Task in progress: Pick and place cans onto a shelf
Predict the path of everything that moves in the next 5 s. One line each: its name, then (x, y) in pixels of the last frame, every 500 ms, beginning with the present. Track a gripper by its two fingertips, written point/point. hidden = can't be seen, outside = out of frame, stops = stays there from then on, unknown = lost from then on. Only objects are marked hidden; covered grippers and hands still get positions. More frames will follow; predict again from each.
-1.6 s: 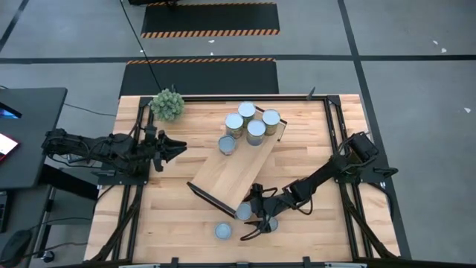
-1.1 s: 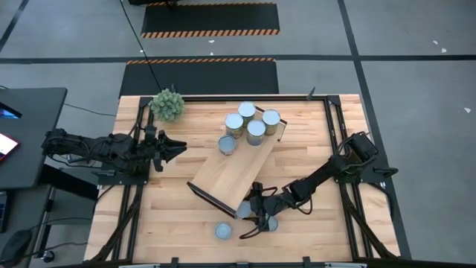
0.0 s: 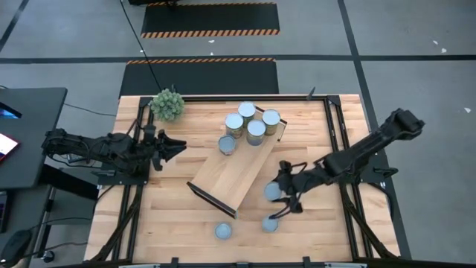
short tin can: (273, 191) (264, 177) (255, 163) (253, 159) (253, 157) (253, 156) (252, 155) (251, 154) (251, 154) (247, 148) (245, 147)
robot's left gripper: (187, 143)/(186, 147) (191, 141)/(191, 145) (193, 140)/(192, 144) (193, 141)/(192, 145) (193, 141)/(192, 145) (193, 141)/(192, 146) (193, 144)/(192, 148) (193, 144)/(192, 148) (197, 136)/(198, 140) (202, 122)/(205, 126) (204, 128)/(206, 133)
robot's right gripper: (272, 201)/(269, 186) (258, 171)/(257, 155) (250, 168)/(250, 152) (252, 166)/(253, 147) (257, 166)/(256, 146) (254, 161)/(254, 140) (263, 155)/(264, 136) (262, 153)/(263, 134) (262, 161)/(264, 141) (255, 148)/(258, 128) (257, 140)/(258, 120)

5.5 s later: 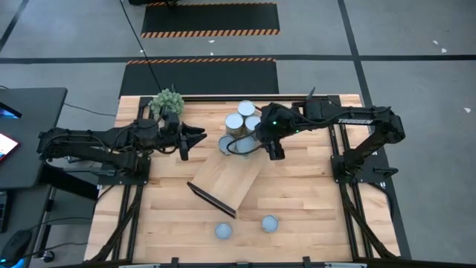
robot's left gripper: (205, 130)/(207, 135) (206, 133)/(207, 138) (207, 111)/(210, 114) (209, 113)/(212, 116) (212, 114)/(215, 117) (213, 114)/(216, 117) (213, 113)/(217, 116) (214, 114)/(217, 117) (215, 116)/(218, 119) (219, 119)/(223, 122) (223, 118)/(226, 122)
robot's right gripper: (258, 146)/(256, 131) (257, 129)/(257, 114) (253, 123)/(256, 109) (253, 129)/(254, 116) (259, 139)/(258, 126) (273, 126)/(273, 111) (283, 122)/(284, 109) (278, 121)/(279, 108) (279, 118)/(280, 105) (288, 122)/(290, 108) (288, 128)/(291, 114)

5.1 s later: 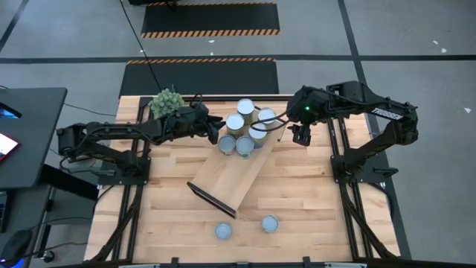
robot's left gripper: (223, 119)/(226, 122) (223, 119)/(226, 123) (225, 100)/(229, 103) (235, 104)/(237, 106) (237, 105)/(239, 107) (228, 108)/(229, 111) (214, 138)/(215, 146) (215, 145)/(217, 152) (218, 142)/(221, 147) (216, 146)/(218, 152) (212, 160)/(213, 166)
robot's right gripper: (288, 128)/(291, 114) (288, 129)/(291, 115) (285, 133)/(288, 118) (285, 133)/(288, 118) (285, 133)/(288, 119) (283, 160)/(284, 145) (272, 185)/(273, 171) (269, 181)/(271, 166) (269, 181)/(271, 166) (273, 191)/(274, 176) (276, 209)/(277, 195)

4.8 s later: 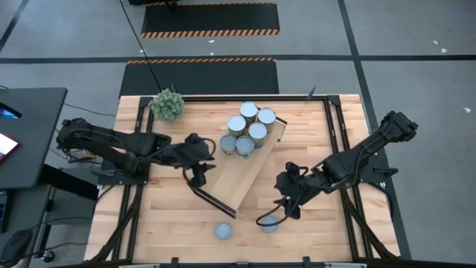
short tin can: (270, 224) hidden hidden hidden hidden hidden hidden hidden (242, 170) stops
robot's left gripper: (215, 159)/(216, 165) (205, 155)/(206, 161) (195, 145)/(196, 150) stops
robot's right gripper: (274, 202)/(274, 187) (273, 211)/(274, 197) (263, 225)/(263, 210) (268, 236)/(262, 216) (272, 236)/(263, 217) (271, 229)/(265, 214) (266, 213)/(264, 196) (243, 180)/(247, 164) (238, 177)/(242, 162) (237, 179)/(242, 159) (243, 183)/(248, 162)

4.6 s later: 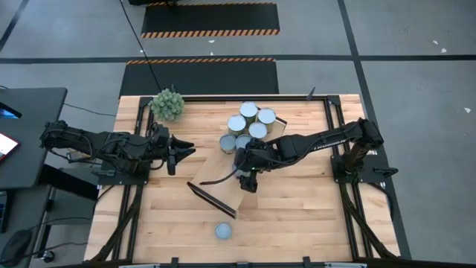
short tin can: (241, 170) (240, 169) (239, 169) (238, 169) (238, 166) (236, 162) stops
robot's left gripper: (194, 145)/(196, 150) (196, 146)/(197, 151) (201, 150)/(203, 155) (202, 154)/(204, 160) (203, 153)/(204, 158) (203, 155)/(205, 160) (196, 202)/(193, 208) (196, 243)/(193, 250) (209, 238)/(211, 250) (214, 221)/(221, 241) (223, 219)/(230, 238)
robot's right gripper: (237, 179)/(242, 159) (249, 185)/(253, 163) (243, 177)/(250, 157) (247, 201)/(249, 180) (234, 199)/(236, 180) (233, 190)/(236, 173) (239, 202)/(242, 183) (257, 229)/(259, 208) (263, 251)/(265, 229) (263, 255)/(264, 233) (263, 254)/(264, 234)

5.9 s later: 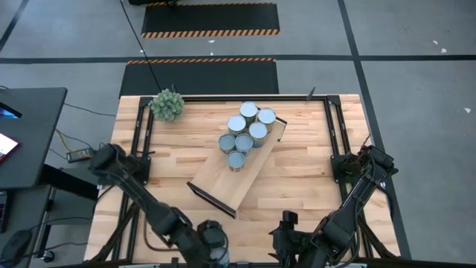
short tin can: (219, 256) (224, 214) (229, 181) (230, 183) stops
robot's left gripper: (222, 250)/(223, 267) (229, 184)/(238, 198) (225, 178)/(235, 189) (226, 175)/(238, 190) (228, 171)/(236, 189) (226, 163)/(233, 177) (219, 162)/(220, 167) (205, 157)/(205, 157) (194, 144)/(194, 144) (187, 140)/(187, 140) (188, 135)/(188, 135)
robot's right gripper: (269, 255)/(270, 235) (269, 245)/(271, 225) (274, 233)/(277, 214) (274, 233)/(277, 214) (275, 233)/(278, 214) (289, 217)/(292, 201) (296, 195)/(296, 191) (296, 169)/(296, 168) (292, 157)/(292, 157) (298, 147)/(298, 147) (298, 141)/(298, 141)

